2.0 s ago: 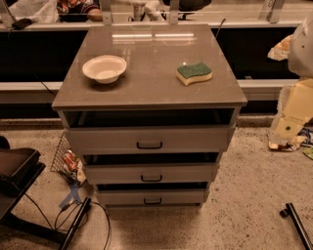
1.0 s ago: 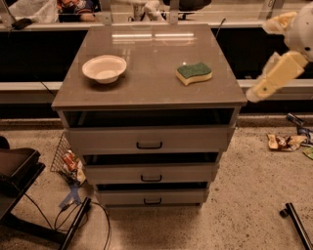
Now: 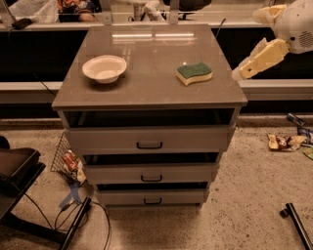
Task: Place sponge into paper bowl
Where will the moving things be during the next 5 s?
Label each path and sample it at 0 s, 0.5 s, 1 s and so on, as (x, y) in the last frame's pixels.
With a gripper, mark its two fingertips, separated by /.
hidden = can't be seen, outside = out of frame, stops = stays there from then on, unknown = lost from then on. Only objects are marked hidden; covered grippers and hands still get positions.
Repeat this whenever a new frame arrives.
robot gripper: (235, 76)/(255, 16) (220, 72)/(239, 23) (216, 74)/(233, 34) (213, 78)/(228, 44) (203, 81)/(216, 51) (194, 83)/(204, 58) (189, 82)/(197, 62) (188, 80)/(195, 64) stops

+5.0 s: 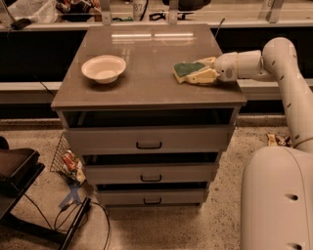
green and yellow sponge: (191, 72) (191, 72) (191, 72) (191, 72) (191, 72) (191, 72) (191, 72) (191, 72) (191, 72) (191, 65) (191, 41)
robot gripper: (188, 80)/(194, 64) (188, 80)/(194, 64) (188, 80)/(194, 64) (188, 80)/(194, 64) (188, 80)/(194, 64) (188, 80)/(194, 64) (188, 80)/(194, 64) (188, 80)/(194, 64) (188, 80)/(194, 64) (189, 73)/(195, 57) (189, 50)/(196, 32)

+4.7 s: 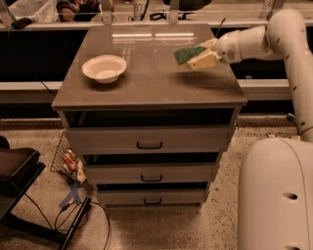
green and yellow sponge: (191, 58) (191, 33) (183, 25) (170, 26) (154, 32) (137, 41) (120, 50) (113, 51) (109, 52) stops
robot gripper: (189, 65)/(195, 49) (189, 42)/(196, 24) (180, 35)/(187, 16) (167, 35)/(174, 17) (152, 41)/(157, 24) (135, 50)/(138, 34) (118, 58)/(119, 43) (112, 59)/(112, 45) (108, 59)/(109, 45) stops

